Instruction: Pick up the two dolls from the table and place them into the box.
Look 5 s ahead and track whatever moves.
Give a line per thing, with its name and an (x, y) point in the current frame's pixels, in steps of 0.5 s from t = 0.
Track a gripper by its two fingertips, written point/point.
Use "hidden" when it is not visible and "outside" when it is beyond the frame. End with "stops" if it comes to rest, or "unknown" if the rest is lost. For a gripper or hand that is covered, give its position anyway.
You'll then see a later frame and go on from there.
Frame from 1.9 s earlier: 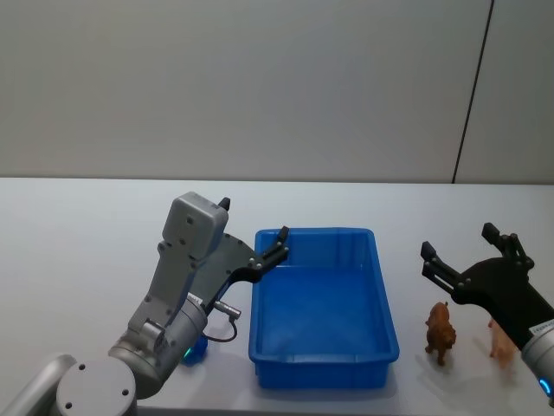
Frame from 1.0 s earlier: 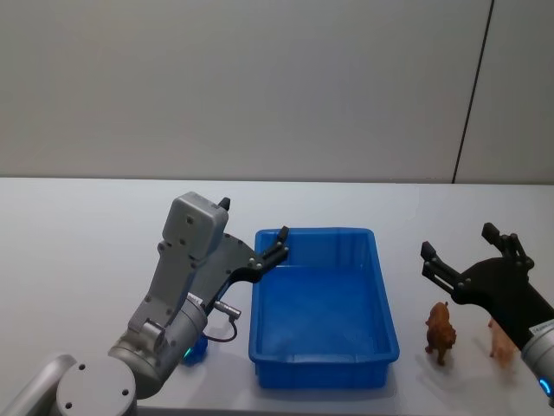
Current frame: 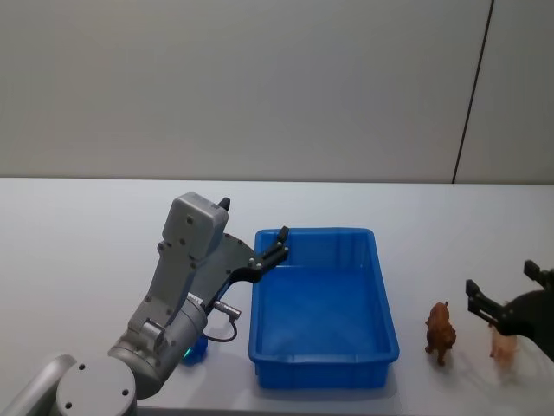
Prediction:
pink toy pig: (503, 333) (503, 333) (503, 333) (503, 333) (500, 317) (495, 291) (490, 264) (428, 259) (364, 296) (335, 330) (325, 341)
robot's right gripper: (467, 288)/(521, 269) (477, 321)/(529, 300) (476, 340)/(527, 319) (470, 350)/(520, 331) (480, 347)/(512, 335) (492, 324)/(512, 317) (474, 278)/(495, 270) (420, 263)/(439, 253) (352, 282)/(371, 267) (325, 296)/(363, 266) (356, 284)/(403, 254)

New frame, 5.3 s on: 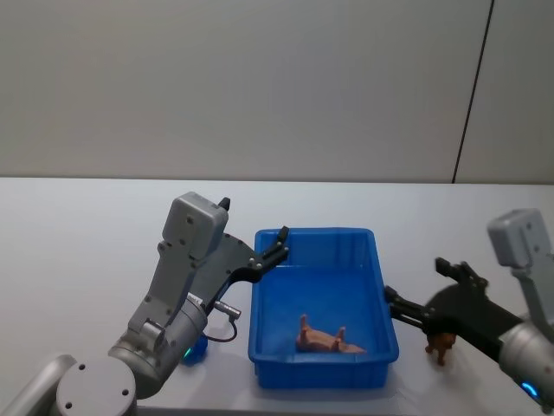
pink toy pig: (325, 341) (325, 341) (325, 341) (325, 341) (325, 341) (325, 341) (325, 341) (325, 341) (315, 340) (306, 340) (304, 341)
brown toy lion: (441, 332) (441, 332) (441, 332) (441, 332) (439, 317) (437, 293) (435, 269) (394, 260) (363, 298) (341, 324) (331, 325)
robot's right gripper: (386, 296)/(434, 268) (424, 325)/(472, 299) (427, 352)/(474, 327) (423, 354)/(467, 332) (433, 344)/(457, 333) (436, 332)/(457, 324) (428, 293)/(449, 284) (382, 274)/(402, 262) (345, 284)/(380, 261) (361, 271)/(408, 242) (400, 269)/(447, 240)

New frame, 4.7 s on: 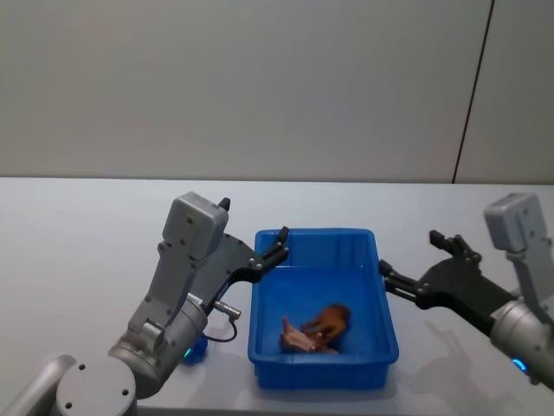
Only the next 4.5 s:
round blue toy: (190, 344) (190, 344) (190, 344) (190, 344) (190, 344) (190, 344) (190, 344) (193, 327) (197, 310) (248, 266)
robot's left gripper: (224, 201)/(279, 228) (222, 202)/(277, 229) (189, 216)/(245, 241) (155, 260)/(211, 282) (155, 301)/(207, 323) (168, 315)/(215, 338) (172, 324)/(216, 348) (178, 329)/(204, 343) (187, 296)/(208, 309) (239, 247)/(256, 260)
robot's right gripper: (381, 269)/(428, 240) (407, 269)/(454, 239) (415, 269)/(462, 239) stops

